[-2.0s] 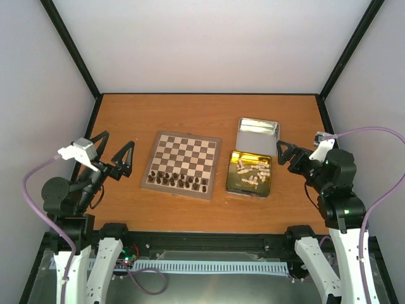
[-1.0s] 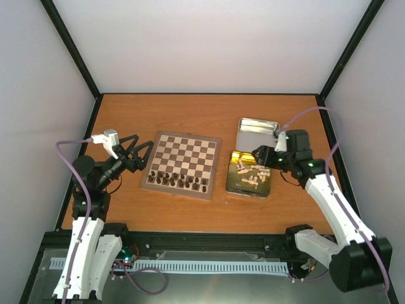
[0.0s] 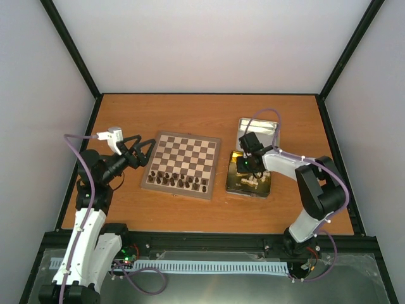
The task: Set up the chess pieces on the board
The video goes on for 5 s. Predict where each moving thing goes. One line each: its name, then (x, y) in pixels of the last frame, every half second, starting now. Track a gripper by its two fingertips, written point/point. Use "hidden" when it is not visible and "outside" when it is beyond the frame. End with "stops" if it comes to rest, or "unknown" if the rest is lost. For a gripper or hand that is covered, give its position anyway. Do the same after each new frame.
tall white chess piece: hidden hidden (229, 148) (213, 153) (200, 158) (189, 163) (184, 159) hidden hidden hidden hidden
left gripper: (140, 136)/(155, 140) (141, 136)/(155, 140) (175, 140)/(177, 143) (183, 146)/(185, 148) (186, 152)/(187, 154) (189, 157)/(189, 160) (185, 153)/(185, 156) (166, 136)/(167, 140) (168, 136)/(169, 140) (170, 137)/(171, 141) (171, 138)/(172, 141)
right gripper: (239, 163)/(240, 168) (239, 163)/(240, 167) (227, 152)/(229, 155) (211, 157)/(212, 160) (199, 162)/(199, 164) (188, 166)/(187, 168) (194, 155)/(186, 166) (209, 156)/(203, 162) (212, 156)/(207, 160) stops

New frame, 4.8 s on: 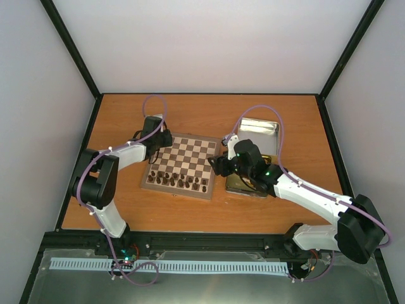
tall white chess piece: hidden (172, 139) (173, 139) (178, 139) (184, 139) stops
left gripper: (171, 139)/(171, 143) (172, 136)/(172, 139) (172, 135)/(173, 138) (179, 136)/(178, 138) (186, 136)/(184, 138) stops
right gripper: (214, 156)/(208, 160) (214, 156)/(209, 160) (215, 156)/(210, 160) (217, 156)/(212, 160) (222, 154)/(217, 158) (225, 154)/(220, 157) stops

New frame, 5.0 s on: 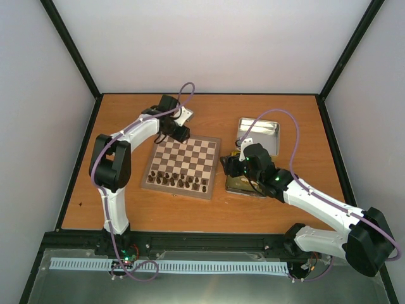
left gripper: (189, 136)/(184, 140) (180, 120)/(176, 127) (172, 128)/(169, 138) (165, 136)/(161, 150) (159, 141)/(156, 158) stops
right gripper: (225, 155)/(220, 158) (228, 156)/(223, 159) (237, 163)/(234, 167) (245, 171)/(245, 176) (251, 176)/(252, 181) (251, 177)/(252, 180) (241, 153)/(242, 157) (225, 144)/(226, 147) (211, 143)/(212, 146) (218, 142)/(219, 146) (225, 140)/(225, 146)

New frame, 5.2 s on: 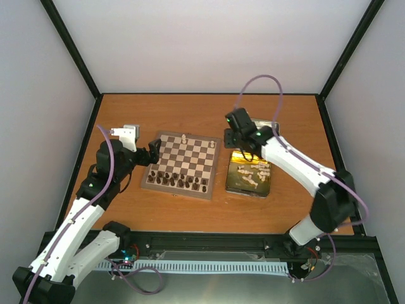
white pawn: (249, 177) (249, 177) hidden hidden hidden hidden hidden hidden hidden (211, 150) (211, 150)
right gripper: (227, 140)/(228, 146) (249, 170)/(250, 176) (246, 174)/(247, 180) (246, 175)/(247, 178) (235, 156)/(237, 159) (213, 149)/(214, 153) (209, 149)/(210, 152) (209, 147)/(210, 152) (218, 152)/(219, 157) (241, 167)/(242, 172) (243, 169)/(245, 174)

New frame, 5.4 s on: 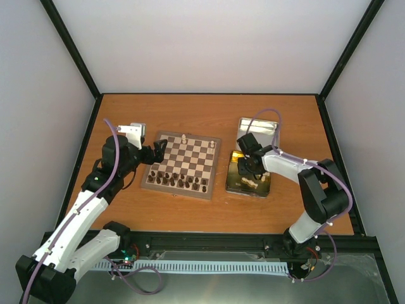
white pawn: hidden hidden hidden hidden (234, 149) (221, 154) (211, 158) (206, 157) (201, 155) (194, 154) (196, 149)
white pawn: hidden hidden hidden hidden (235, 153) (223, 158) (214, 161) (209, 160) (205, 158) (199, 158) (201, 152)
left gripper: (167, 140)/(163, 157) (167, 140)/(163, 157) (168, 140)/(164, 157) (172, 141)/(167, 155) (190, 139)/(189, 145) (206, 146)/(205, 150) (212, 155)/(211, 158) (207, 154)/(206, 157) (202, 151)/(200, 154) (193, 150)/(193, 153) (194, 145)/(194, 147)
right gripper: (242, 169)/(244, 174) (241, 169)/(242, 174) (242, 171)/(243, 174) (241, 166)/(242, 169) (234, 156)/(237, 158) (222, 159)/(221, 161) (212, 160)/(209, 163) (208, 158)/(205, 162) (205, 157)/(202, 160) (201, 159)/(198, 162) (204, 153)/(204, 156)

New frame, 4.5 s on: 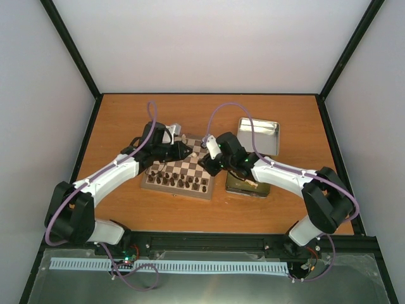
white pawn: (194, 154) (196, 147) (195, 135) (195, 133) (191, 135) (189, 136) hidden hidden hidden hidden hidden
white pawn: (199, 158) (201, 150) (201, 138) (201, 136) (203, 141) (204, 143) hidden hidden hidden hidden (202, 150)
left gripper: (192, 150)/(192, 153) (194, 143)/(194, 146) (193, 131)/(193, 134) (192, 130)/(192, 133) (189, 132)/(189, 135) (172, 140)/(172, 143) (156, 147)/(155, 152) (156, 149)/(155, 153) (156, 149)/(156, 153) (157, 149)/(156, 153) (167, 140)/(167, 145)
right gripper: (201, 159)/(198, 162) (204, 151)/(204, 154) (204, 137)/(203, 141) (203, 136)/(203, 139) (204, 139)/(203, 142) (203, 145)/(204, 148) (200, 149)/(201, 152) (200, 149)/(202, 151) (200, 148)/(202, 151) (199, 147)/(201, 151) (215, 145)/(216, 150)

